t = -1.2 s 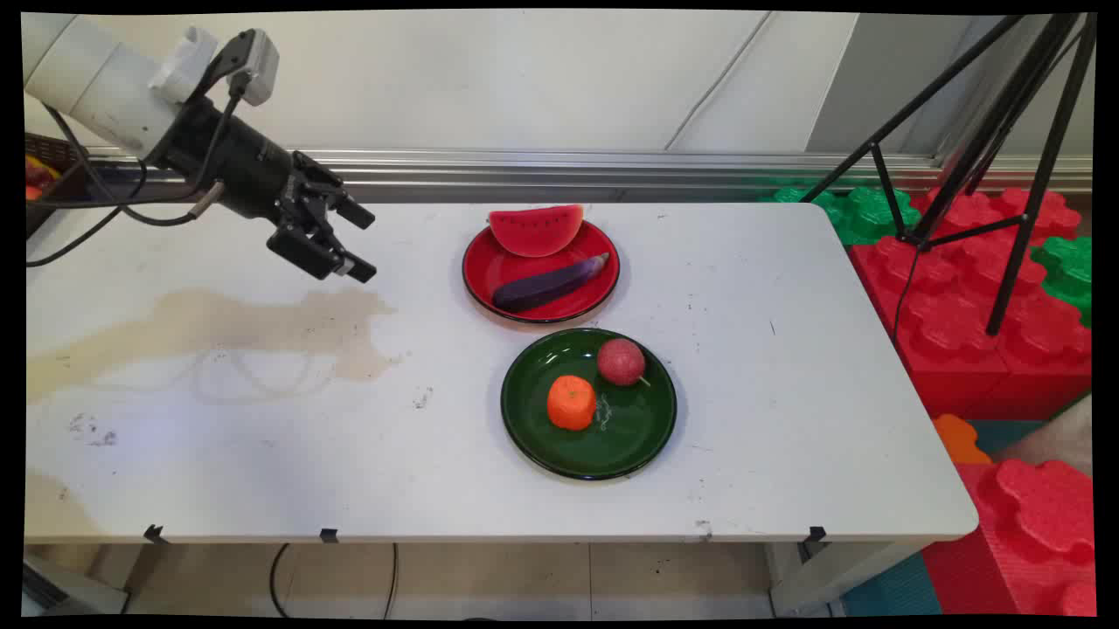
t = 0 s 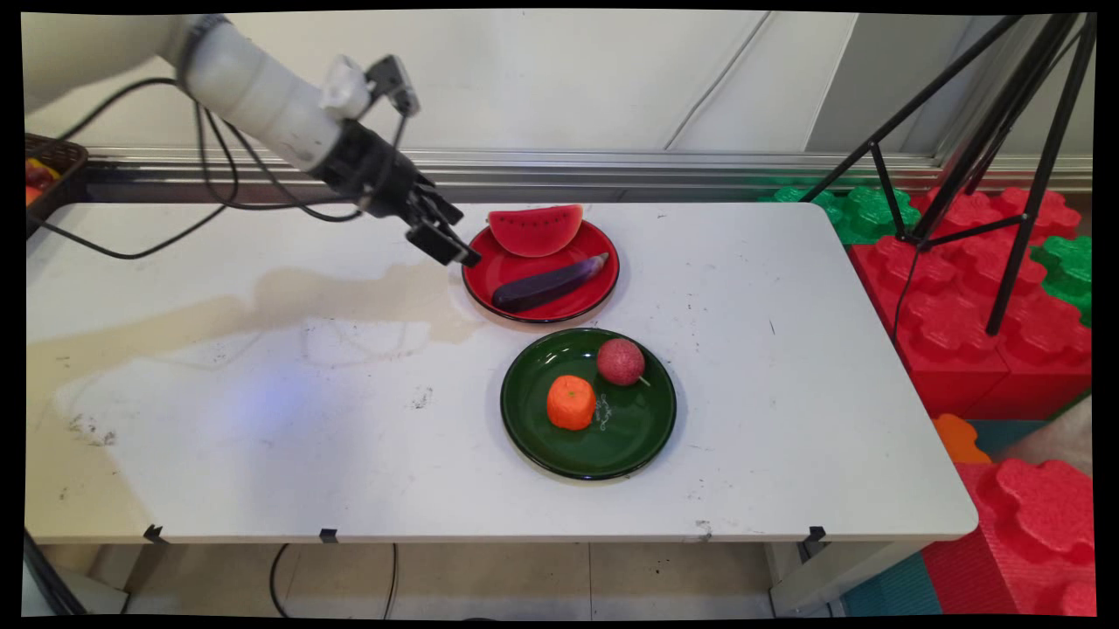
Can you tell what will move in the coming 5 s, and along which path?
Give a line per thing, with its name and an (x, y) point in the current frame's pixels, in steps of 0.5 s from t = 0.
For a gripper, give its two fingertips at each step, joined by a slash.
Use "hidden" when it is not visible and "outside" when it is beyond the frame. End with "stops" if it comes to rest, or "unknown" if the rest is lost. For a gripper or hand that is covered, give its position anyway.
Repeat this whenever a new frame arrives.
purple eggplant: (547, 285) (547, 285) (547, 285) (547, 285) (548, 285) (549, 283) (544, 279) (535, 263) (514, 248) (481, 244) (437, 259)
black robot gripper: (476, 262)/(460, 217) (507, 282)/(492, 242) (522, 298)/(508, 260) (529, 306)/(517, 270) (533, 307)/(521, 273) (529, 300)/(522, 278) (524, 294)/(517, 273) (515, 280)/(508, 260) (495, 266)/(489, 246) (461, 261)/(458, 242) (414, 274)/(414, 255)

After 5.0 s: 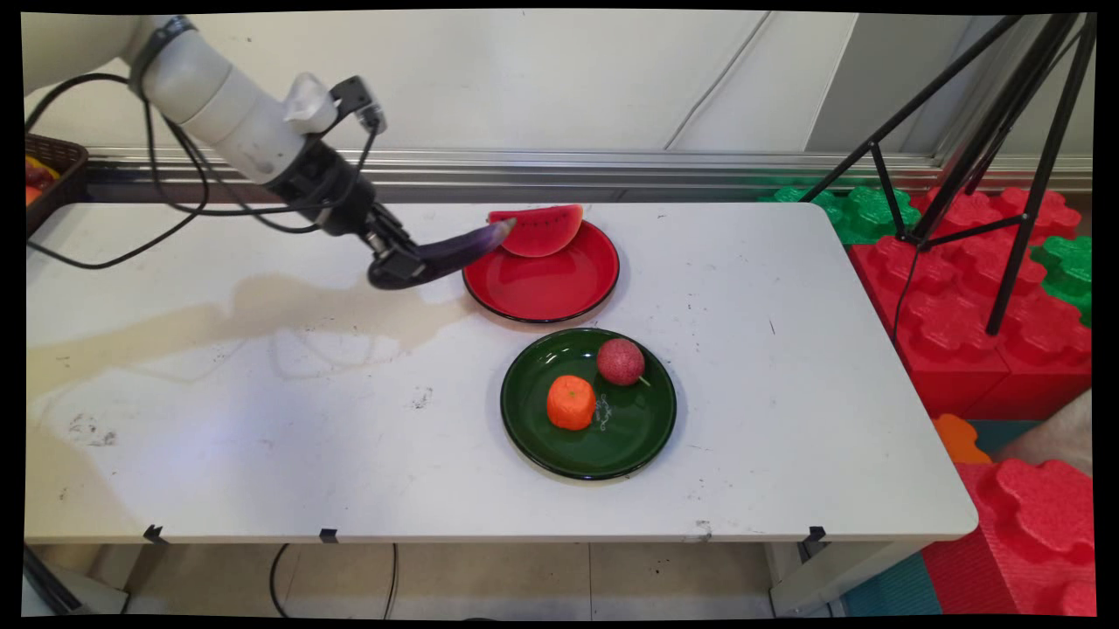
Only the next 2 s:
purple eggplant: (437, 259) (409, 279) (384, 300) (379, 320) (378, 337)
black robot gripper: (414, 274)/(414, 255) (389, 294)/(389, 274) (366, 314)/(366, 293) (363, 335)/(361, 312) (367, 346)/(364, 325)

